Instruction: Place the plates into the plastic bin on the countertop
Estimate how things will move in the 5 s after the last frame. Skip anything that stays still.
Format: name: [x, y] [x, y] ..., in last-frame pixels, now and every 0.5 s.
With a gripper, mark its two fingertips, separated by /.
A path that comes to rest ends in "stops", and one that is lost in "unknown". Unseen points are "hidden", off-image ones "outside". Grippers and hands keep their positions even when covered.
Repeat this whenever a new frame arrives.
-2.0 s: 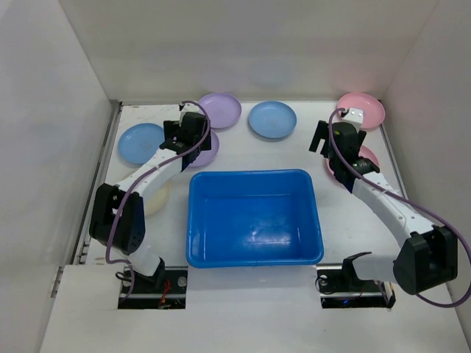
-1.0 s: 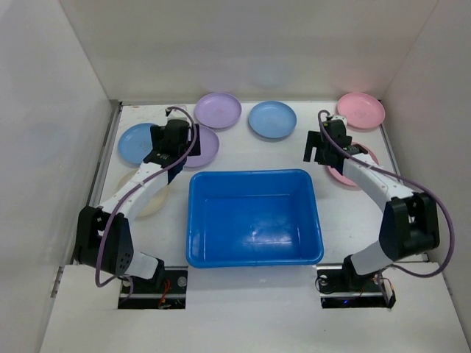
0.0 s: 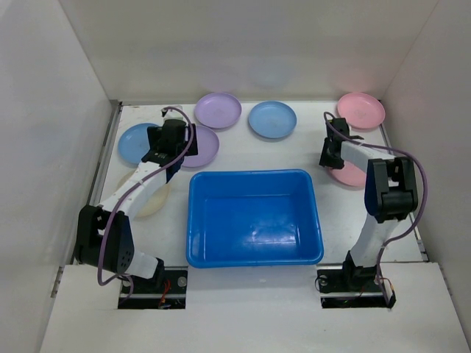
pink plate: [352, 165] [356, 168] [339, 154] [297, 182] [271, 208] [260, 221] stops
cream plate: [143, 192] [143, 192] [143, 192] [143, 192] [143, 192] [143, 192] [143, 192] [143, 192] [142, 192] [140, 192] [167, 154]
robot's left gripper: [161, 146]/[188, 144] [160, 146]/[187, 144] [151, 147]/[178, 144] [137, 154]/[164, 148] [114, 174]/[141, 159] [108, 196]/[131, 177] [137, 185]/[159, 178] [162, 180]/[175, 178] [169, 183]/[173, 182] [166, 184]/[167, 184] [177, 147]/[179, 147]
robot's right gripper: [326, 166]/[334, 168] [331, 162]/[331, 162] [312, 142]/[312, 142] [268, 181]/[268, 181] [253, 221]/[253, 221] [234, 226]/[241, 219] [245, 208]/[257, 199] [248, 201]/[260, 193] [250, 199]/[262, 192] [253, 197]/[265, 190] [275, 169]/[290, 168]

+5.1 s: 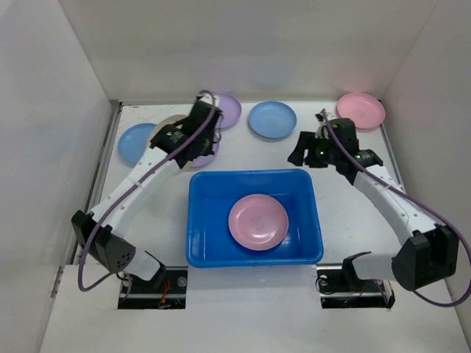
cream plate: [176, 143] [212, 165] [233, 189] [252, 210] [254, 212] stops
robot's left gripper: [203, 145]/[204, 145] [271, 186]/[272, 187] [278, 207]/[279, 208] [275, 228]/[276, 229] [272, 221]/[284, 232] [253, 178]/[278, 190] [165, 141]/[193, 134] [155, 148]/[182, 139] [155, 151]/[181, 143] [152, 153]/[178, 145] [152, 158]/[178, 152]
robot's right gripper: [289, 158]/[304, 159] [322, 142]/[337, 149] [326, 142]/[342, 149] [333, 141]/[348, 149] [333, 142]/[349, 150] [344, 127]/[358, 137] [351, 116]/[364, 125] [349, 120]/[365, 123] [349, 125]/[365, 123] [346, 127]/[360, 119] [352, 126]/[360, 119]

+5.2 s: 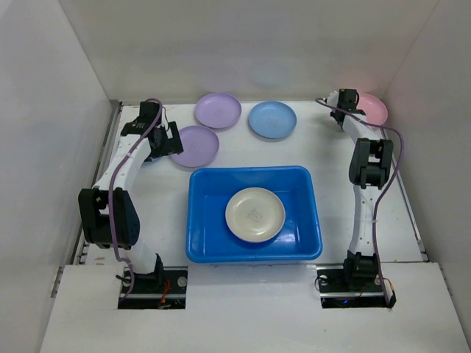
pink plate: [365, 110] [364, 111] [357, 114] [344, 117] [315, 81] [268, 151] [259, 198] [256, 210] [255, 214] stops
robot's left gripper: [152, 159]/[178, 153] [152, 160]/[178, 153] [153, 163]/[179, 157] [155, 160]/[181, 155] [153, 157]/[180, 150] [145, 159]/[172, 151] [139, 163]/[165, 154] [135, 163]/[161, 153] [127, 166]/[151, 152] [130, 170]/[145, 156] [131, 170]/[141, 159]
robot's right gripper: [353, 125]/[357, 121] [350, 125]/[350, 125] [342, 125]/[342, 125] [317, 128]/[317, 127] [298, 96]/[299, 96] [255, 170]/[255, 170] [252, 214]/[252, 213] [248, 223]/[250, 219] [249, 196]/[257, 188] [275, 164]/[286, 160] [286, 157]/[298, 155]

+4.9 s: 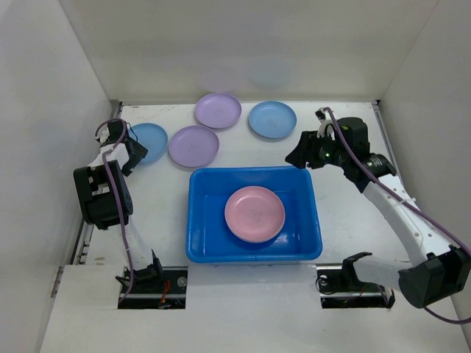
blue plate: [143, 143] [144, 141] [149, 132] [196, 128] [236, 174] [249, 208] [253, 212] stops
purple plate: [194, 146] [195, 146] [199, 146] [199, 146] [199, 146] [199, 146] [199, 146] [199, 146] [199, 146] [200, 146] [196, 135]
robot's left gripper: [132, 170]/[142, 158] [135, 162]/[136, 161] [132, 147]/[133, 146] [167, 122]/[169, 121] [214, 168]/[216, 168] [224, 200]/[226, 200] [219, 194]/[239, 199] [155, 133]/[175, 123] [166, 153]/[179, 145] [175, 156]/[182, 154] [169, 143]/[170, 143]
robot's right gripper: [285, 158]/[297, 156] [291, 153]/[303, 152] [302, 131]/[321, 135] [314, 125]/[333, 132] [318, 123]/[336, 132] [320, 122]/[339, 130] [314, 125]/[337, 130] [312, 121]/[336, 125] stops

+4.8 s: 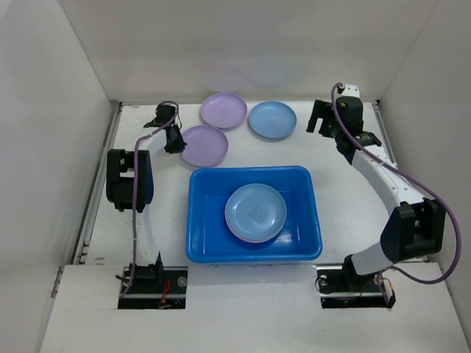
purple plate: [203, 146] [186, 120] [247, 196] [250, 202] [253, 207] [255, 211] stops
blue plate: [272, 120] [272, 120] [272, 120] [272, 120] [272, 120] [272, 120] [271, 120] [272, 122] [273, 134] [267, 162] [261, 194]
robot's left gripper: [180, 151]/[181, 150] [160, 125]/[162, 125] [221, 180]/[223, 181] [231, 203]/[233, 204] [223, 184]/[245, 198] [204, 141]/[232, 150] [180, 134]/[209, 138] [171, 138]/[201, 141] [171, 135]/[200, 137] [164, 135]/[191, 131] [168, 134]/[191, 128]
robot's right gripper: [311, 121]/[335, 125] [309, 121]/[333, 125] [304, 113]/[326, 119] [298, 113]/[320, 117] [292, 115]/[311, 122] [290, 125]/[300, 132] [290, 129]/[295, 133] [288, 132]/[288, 132] [311, 121]/[311, 121] [307, 131]/[307, 131] [287, 187]/[287, 187]

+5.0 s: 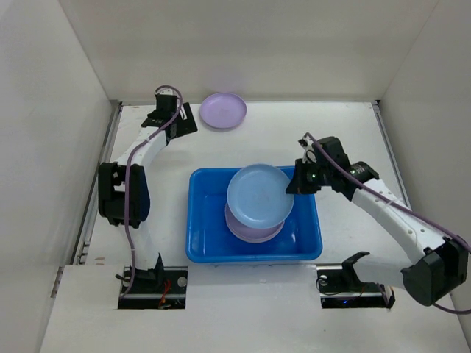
blue plate: [261, 196] [256, 213] [256, 211] [256, 211] [256, 211] [256, 211] [256, 211] hidden hidden hidden hidden
purple plate: [224, 110] [224, 110] [224, 110] [224, 110] [223, 114] [229, 100] [257, 173] [256, 212] stops
robot's left gripper: [169, 135]/[192, 128] [179, 129]/[199, 121] [191, 125]/[206, 118] [202, 121]/[208, 116] [205, 122]/[205, 121] [196, 91]/[197, 90] [231, 170]/[233, 170] [232, 198]/[234, 198] [218, 187]/[242, 193] [181, 149]/[210, 148] [160, 152]/[190, 148]
robot's right gripper: [287, 190]/[287, 190] [276, 206]/[282, 205] [273, 190]/[290, 186] [283, 179]/[300, 176] [290, 173]/[308, 172] [309, 156]/[329, 157] [314, 147]/[334, 151] [315, 145]/[335, 149] [315, 145]/[335, 149] [314, 142]/[335, 146] [310, 142]/[330, 146]

